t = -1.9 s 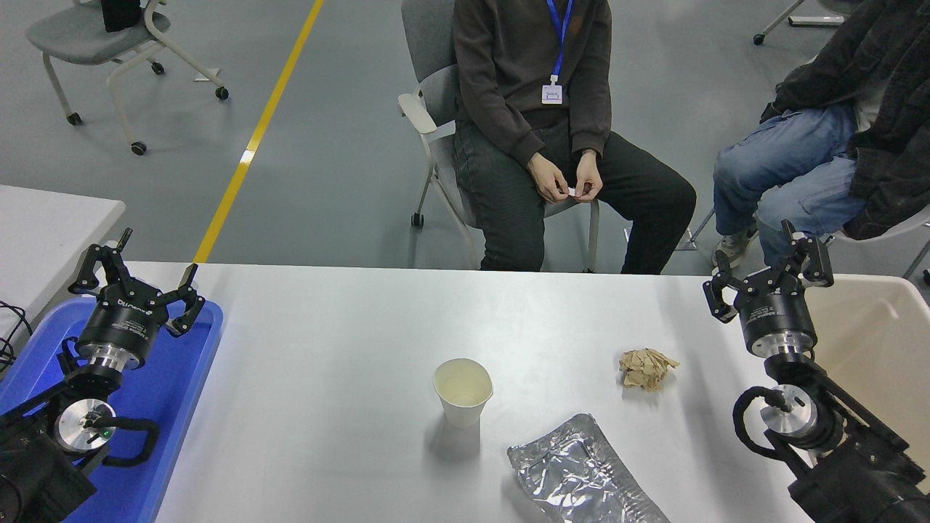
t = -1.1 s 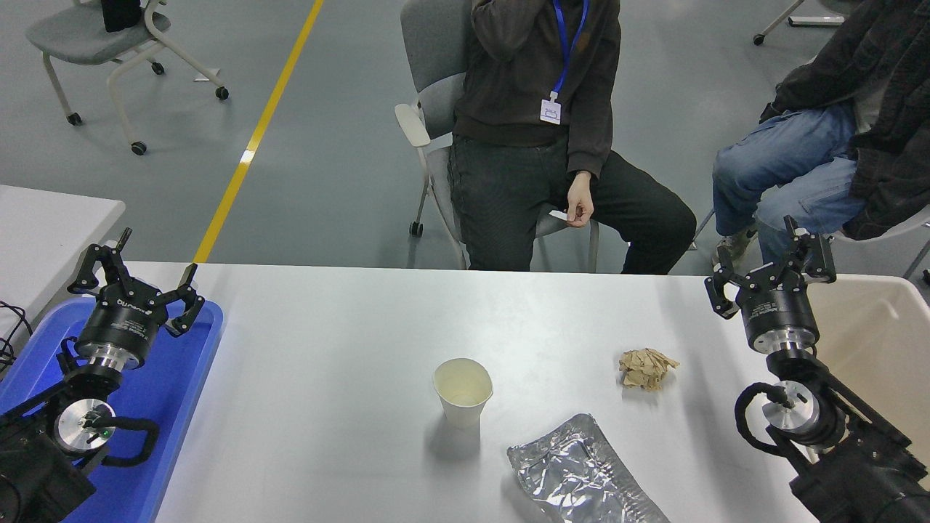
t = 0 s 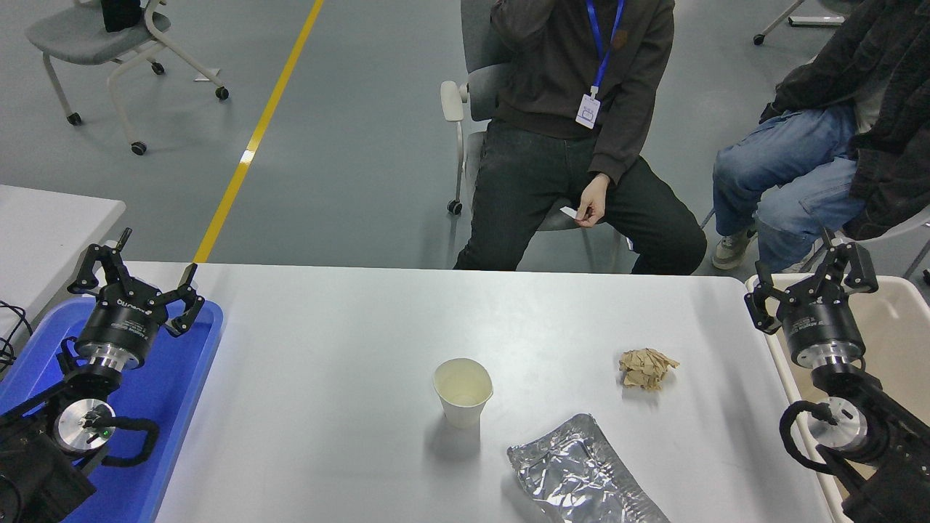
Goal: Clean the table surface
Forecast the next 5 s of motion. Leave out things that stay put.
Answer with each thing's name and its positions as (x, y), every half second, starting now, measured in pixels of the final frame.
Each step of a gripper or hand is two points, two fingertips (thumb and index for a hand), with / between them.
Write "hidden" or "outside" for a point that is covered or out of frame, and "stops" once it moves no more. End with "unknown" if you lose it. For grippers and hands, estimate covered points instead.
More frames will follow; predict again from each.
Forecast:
robot's right gripper: (824, 226)/(764, 258) (807, 224)/(754, 263) (757, 217)/(726, 268) (686, 238)/(683, 289) (591, 262)/(618, 296) (510, 318)/(556, 328) (484, 365)/(534, 358) (455, 381)/(505, 367) (463, 378)/(512, 365) (469, 377)/(516, 366) (473, 376)/(521, 361)

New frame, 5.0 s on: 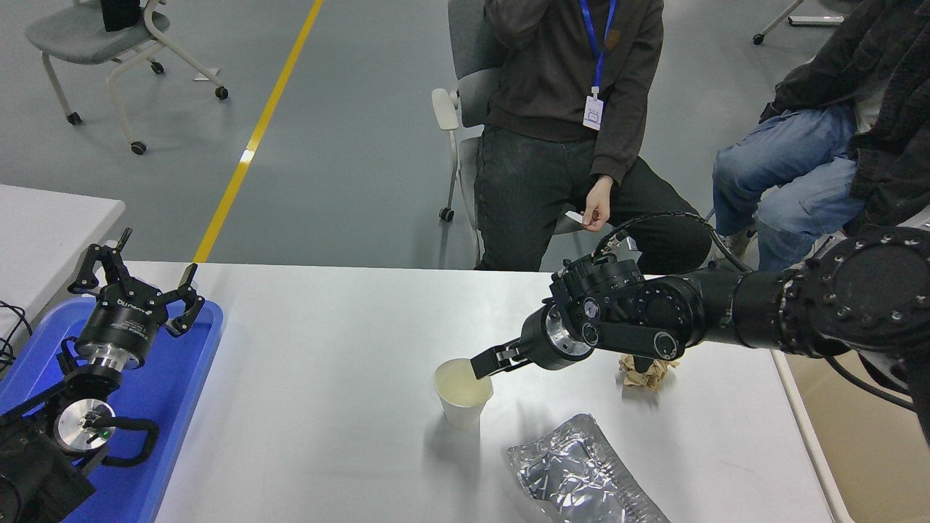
white paper cup: (464, 392) (464, 392) (464, 392) (468, 394) (468, 385) (464, 369) (468, 351) (533, 297) (619, 270) (708, 271) (796, 291)
robot's right gripper: (473, 376)/(520, 361) (477, 386)/(526, 371) (462, 391)/(505, 381) (482, 399)/(496, 395) (489, 393)/(489, 393) (478, 367)/(478, 367) (486, 342)/(486, 342) (554, 291)/(554, 291) (630, 267)/(630, 267) (728, 266)/(728, 266) (823, 292)/(823, 292)

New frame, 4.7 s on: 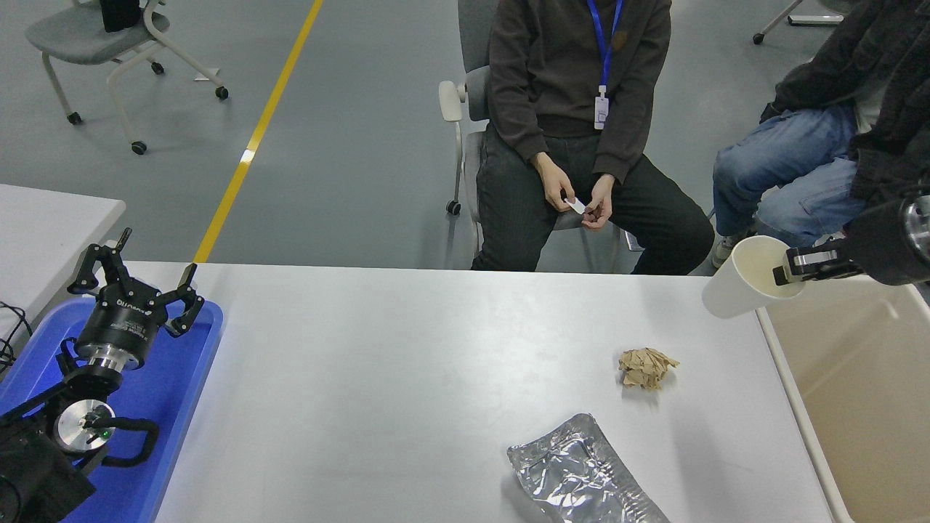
white paper cup: (751, 276) (833, 303) (890, 329) (895, 365) (895, 384) (894, 381) (901, 385) hidden hidden hidden hidden
robot's right gripper: (770, 277)/(770, 277) (854, 306)/(854, 306) (917, 337)/(917, 337) (923, 375)/(923, 375) (924, 390)/(924, 390) (925, 382)/(925, 382) (921, 387)/outside (894, 382)/outside (892, 368)/outside (896, 350)/outside (902, 323)/outside

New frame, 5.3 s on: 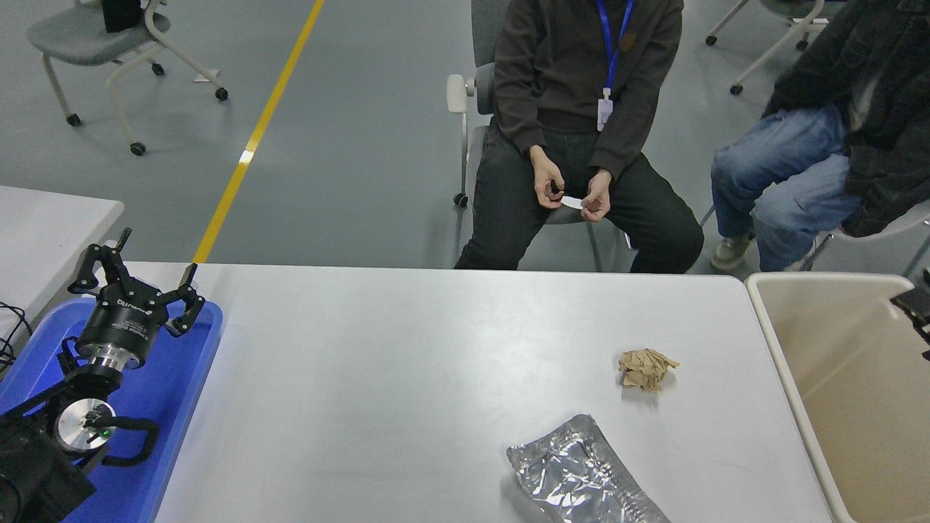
robot's right gripper: (897, 289)/(921, 338) (869, 243)/(843, 295) (845, 258)/(794, 300) (817, 280)/(761, 315) (819, 287)/(762, 319) (843, 292)/(780, 319) (819, 279)/(768, 319) (761, 298)/(746, 347) (711, 361)/(736, 391) (643, 412)/(683, 400) (614, 466)/(650, 435)

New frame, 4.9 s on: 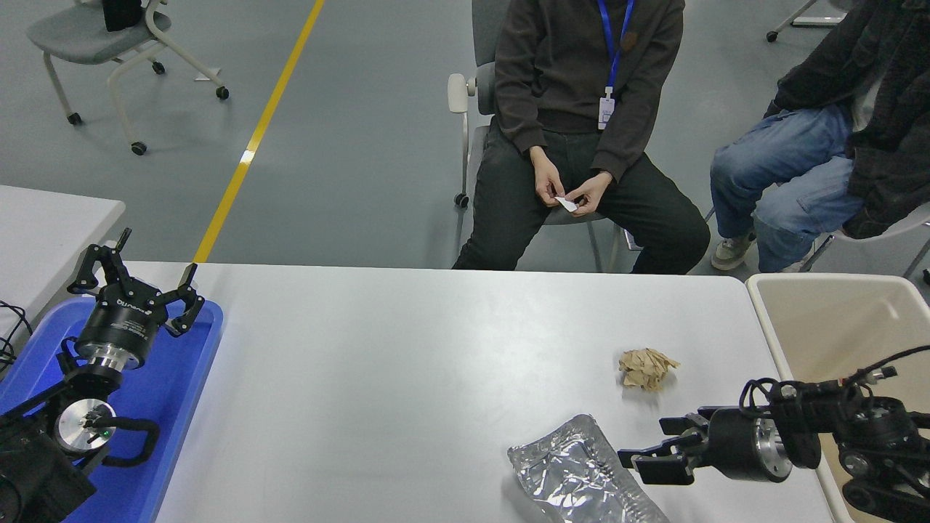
silver foil bag: (586, 481) (586, 481) (586, 481) (586, 481) (586, 481) (589, 479) (615, 455) (659, 404) (712, 351) (764, 299) (834, 266)
right hand: (567, 198)/(575, 212) (567, 198)/(574, 212) (568, 199)/(575, 212) (574, 205)/(577, 217) (573, 204)/(577, 217) (577, 203)/(580, 216) (577, 196)/(580, 214) (579, 198)/(568, 212) (585, 201)/(569, 213) (587, 202)/(571, 212) (580, 196)/(569, 207)
robot's right gripper: (615, 459)/(652, 429) (609, 469)/(648, 440) (590, 483)/(630, 457) (593, 497)/(634, 473) (610, 486)/(610, 486) (612, 489)/(612, 489) (633, 457)/(633, 457) (679, 400)/(679, 400) (733, 350)/(733, 350) (781, 300)/(781, 300) (858, 273)/(858, 273)

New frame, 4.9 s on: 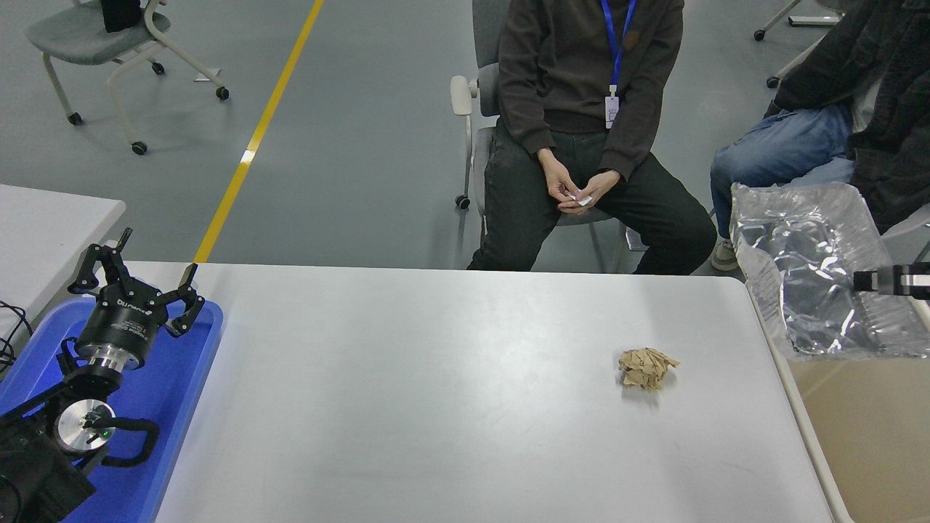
silver foil bag: (822, 272) (879, 244) (910, 247) (918, 287) (915, 336) (912, 370) (908, 390) (901, 388) (899, 386) hidden hidden
right hand: (580, 196)/(570, 208) (580, 195)/(568, 205) (587, 201)/(579, 209) (578, 197)/(582, 212) stops
robot's right gripper: (845, 280)/(845, 280) (909, 260)/(909, 260) outside outside outside outside outside outside outside outside outside

